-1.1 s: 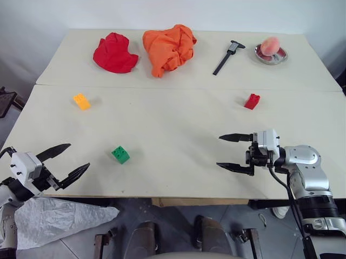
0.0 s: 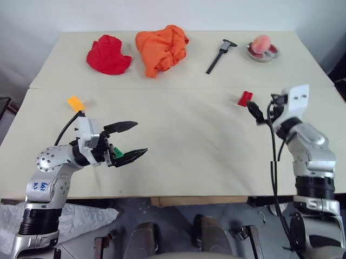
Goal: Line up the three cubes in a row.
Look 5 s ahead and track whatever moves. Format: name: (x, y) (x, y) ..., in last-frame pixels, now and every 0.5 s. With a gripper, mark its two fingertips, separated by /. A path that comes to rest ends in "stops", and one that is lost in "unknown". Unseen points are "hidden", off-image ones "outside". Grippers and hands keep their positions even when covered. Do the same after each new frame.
red toy brick: (245, 99) (249, 99) (239, 96) (224, 101) (215, 119) (207, 135) (208, 138) (210, 140) stops
green toy brick: (116, 155) (118, 155) (115, 156) (115, 156) (115, 156) (115, 156) (117, 156) (119, 155) (120, 155) (121, 154) (154, 141)
yellow toy brick: (76, 104) (77, 103) (74, 105) (73, 105) (73, 105) (73, 105) (76, 103) (79, 102) (81, 102) stops
left gripper: (138, 124)/(148, 149) (138, 124)/(148, 149) (136, 123)/(147, 149) (133, 124)/(144, 150) (129, 127)/(141, 154) (126, 130)/(138, 156) (105, 145)/(119, 167) (83, 160)/(100, 178) (91, 158)/(107, 174) (116, 148)/(125, 160) (150, 135)/(156, 146)
right gripper: (272, 97)/(248, 101) (259, 97)/(241, 95) (244, 95)/(233, 95) (227, 97)/(220, 101) (215, 113)/(212, 121) (204, 127)/(204, 139) (206, 127)/(208, 145) (208, 126)/(212, 152) (216, 131)/(221, 160) (224, 147)/(227, 175) (235, 152)/(233, 179)

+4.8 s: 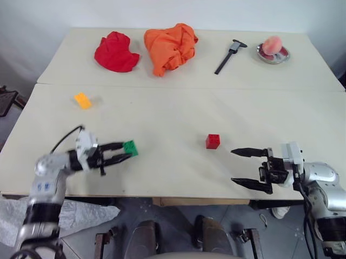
green toy brick: (130, 148) (190, 129) (183, 139) (181, 141) (180, 140) stops
yellow toy brick: (83, 101) (82, 101) (82, 101) (83, 100) (83, 100) (75, 104) (78, 103) (82, 101) (85, 100) (89, 99) (111, 117)
left gripper: (125, 144)/(133, 154) (188, 122)/(190, 134) (182, 133)/(183, 144) (180, 135)/(181, 146) (177, 125)/(179, 145) (86, 138)/(106, 148) (79, 121)/(101, 126) (71, 104)/(95, 104) (75, 100)/(95, 100) (81, 98)/(96, 98) (106, 113)/(115, 119)
right gripper: (230, 152)/(231, 179) (242, 152)/(236, 178) (241, 152)/(234, 178) (241, 148)/(234, 174) (238, 147)/(232, 172) (210, 134)/(205, 165) (211, 135)/(208, 165) (212, 136)/(210, 165) (212, 138)/(208, 166) (212, 140)/(207, 168) (226, 149)/(221, 176)

